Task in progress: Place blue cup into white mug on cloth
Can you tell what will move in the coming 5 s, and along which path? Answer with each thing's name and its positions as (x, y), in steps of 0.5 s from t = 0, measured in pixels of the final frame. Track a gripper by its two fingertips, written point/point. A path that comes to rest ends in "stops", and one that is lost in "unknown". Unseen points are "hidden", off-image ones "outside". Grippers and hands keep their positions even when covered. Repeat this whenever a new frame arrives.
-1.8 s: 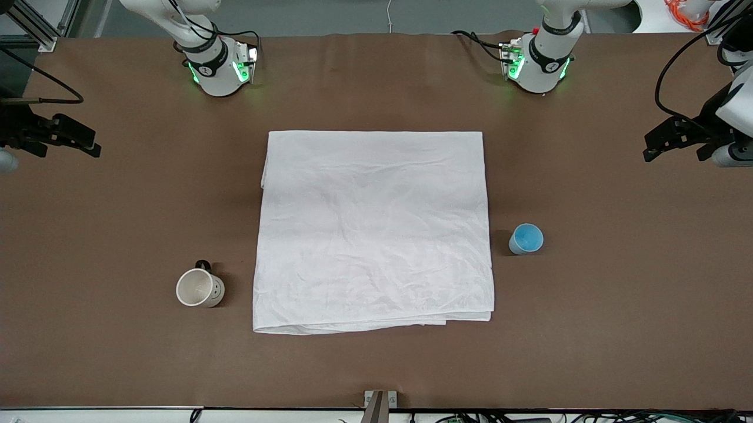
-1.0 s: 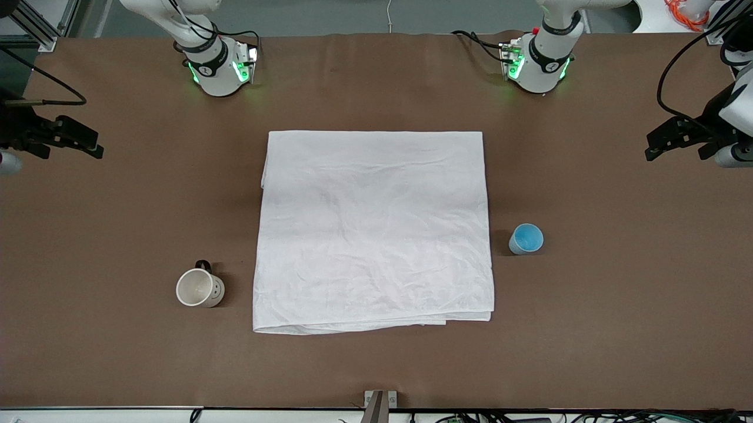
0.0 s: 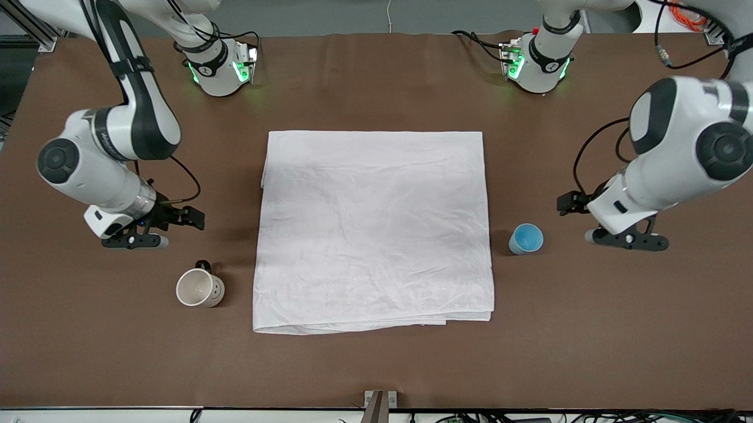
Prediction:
white mug: (200, 287) (200, 287) (200, 287) (200, 287) (200, 287) (200, 287) (200, 287) (200, 288) (201, 290) (200, 290) (214, 269)
blue cup: (526, 239) (526, 239) hidden hidden hidden hidden hidden (515, 245) (506, 247) (510, 248) (513, 249)
robot's left gripper: (564, 212)/(604, 217) (531, 232)/(567, 236) (504, 238)/(538, 240) (493, 237)/(525, 238) (496, 237)/(520, 239) (510, 239)/(512, 239) (514, 243)/(516, 243) (477, 236)/(478, 236) (479, 239)/(481, 240) (483, 241)/(484, 242) (485, 243)/(486, 243)
robot's right gripper: (167, 227)/(201, 226) (192, 244)/(223, 243) (199, 258)/(229, 257) (192, 267)/(222, 267) (188, 265)/(218, 265) (188, 266)/(219, 266) (186, 268)/(218, 267) (186, 269)/(217, 268) (198, 271)/(207, 271) (199, 270)/(205, 270) (211, 248)/(218, 249)

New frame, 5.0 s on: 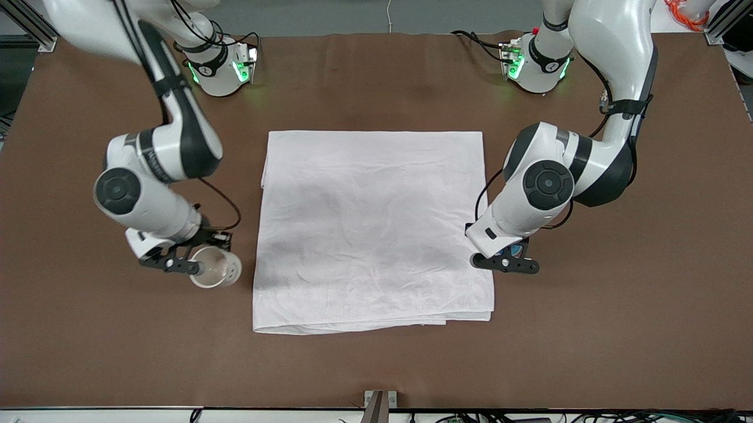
white mug: (215, 267) (318, 227) (356, 221) (373, 219) stops
blue cup: (513, 249) (518, 250) (522, 251) (524, 251) (524, 251) (516, 249) (462, 234) (416, 222) (401, 218) (387, 214) (382, 213)
robot's left gripper: (485, 243)/(486, 243) (488, 244)/(490, 245) (493, 245)/(494, 246) (492, 245)/(494, 245) (493, 245)/(494, 246) (486, 247)/(488, 247) (435, 226)/(437, 227) (396, 209)/(398, 210) (372, 197)/(374, 198) (370, 211)/(371, 212) (364, 205)/(365, 206)
robot's right gripper: (215, 244)/(222, 245) (320, 201)/(327, 203) (371, 195)/(378, 196) (372, 196)/(379, 197) (356, 191)/(384, 194) (294, 169)/(330, 173) (161, 186)/(203, 190) (91, 186)/(135, 189) (80, 186)/(124, 190) (67, 174)/(112, 176) (54, 156)/(100, 158)

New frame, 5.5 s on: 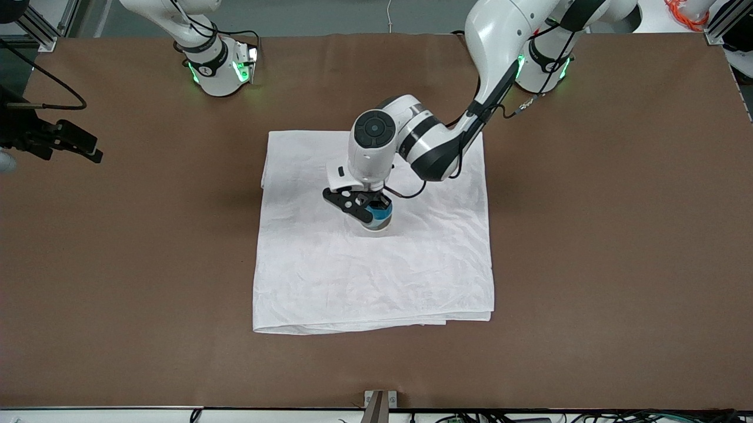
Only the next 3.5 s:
robot's left gripper: (364, 204)/(365, 205) (368, 209)/(370, 209) (367, 208)/(371, 209) (362, 206)/(376, 215) (443, 231)/(480, 240) (577, 248)/(625, 249) (679, 207)/(735, 204) (673, 184)/(724, 181)

